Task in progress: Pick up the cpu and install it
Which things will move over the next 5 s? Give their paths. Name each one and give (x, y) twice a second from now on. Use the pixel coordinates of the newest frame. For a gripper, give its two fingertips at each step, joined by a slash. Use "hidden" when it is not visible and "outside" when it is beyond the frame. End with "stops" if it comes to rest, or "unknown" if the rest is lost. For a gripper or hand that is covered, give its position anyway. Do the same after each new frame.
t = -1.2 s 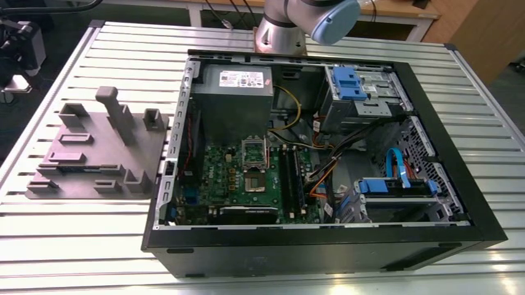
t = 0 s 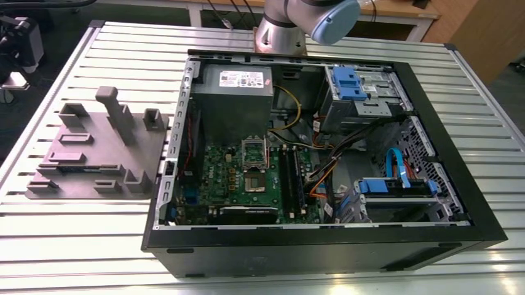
silver square CPU: (15, 80) (14, 80) (14, 79) (13, 79) (12, 78) (12, 77) (11, 76) (10, 75) (9, 73) (7, 70) (5, 67)
gripper: (37, 87)/(10, 86) (36, 87)/(9, 85) (36, 86)/(8, 85) (35, 85)/(8, 84) (35, 85)/(7, 83) (34, 84)/(6, 82) (33, 83)/(6, 82) (33, 83)/(5, 81) (30, 80)/(2, 78) (28, 77)/outside (26, 74)/outside

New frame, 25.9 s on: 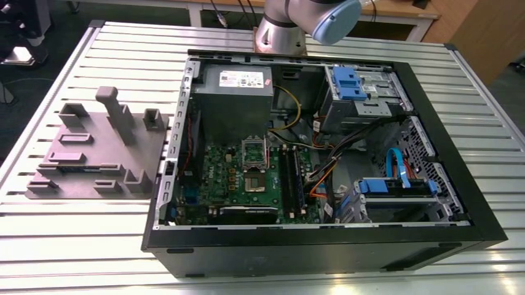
silver square CPU: (20, 56) (21, 56) (22, 56) (23, 56) (25, 56) (26, 56) (27, 56) stops
gripper: (42, 63)/(12, 62) (43, 63)/(13, 62) (44, 63)/(15, 62) (44, 63)/(15, 62) (46, 63)/(17, 62) (47, 63)/(18, 62) (49, 64)/(20, 62) stops

